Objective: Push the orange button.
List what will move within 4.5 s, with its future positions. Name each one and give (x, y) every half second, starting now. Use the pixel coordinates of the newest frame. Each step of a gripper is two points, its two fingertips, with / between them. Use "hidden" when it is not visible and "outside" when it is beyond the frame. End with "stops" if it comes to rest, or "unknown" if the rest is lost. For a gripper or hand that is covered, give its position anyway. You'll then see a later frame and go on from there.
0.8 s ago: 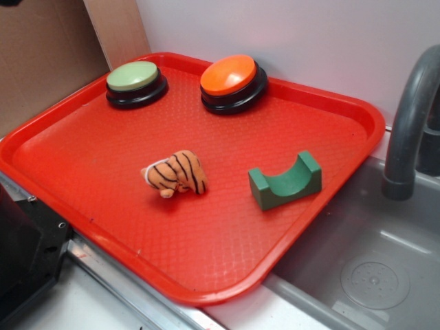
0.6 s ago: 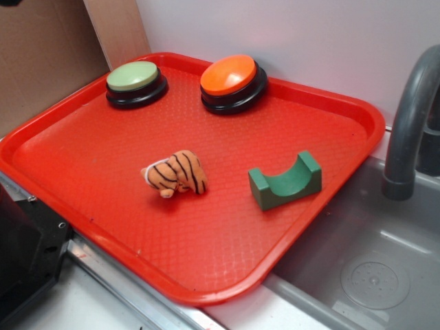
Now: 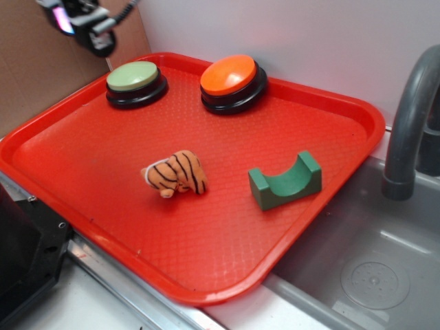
robot's right gripper: (80, 35)/(108, 49) (181, 48)/(208, 60) (204, 61)/(229, 79) (196, 62)/(222, 81) (206, 72)/(231, 88) (204, 72)/(229, 89) (187, 57)/(215, 73) (172, 42)/(201, 58) (163, 33)/(193, 48) (155, 25)/(186, 39)

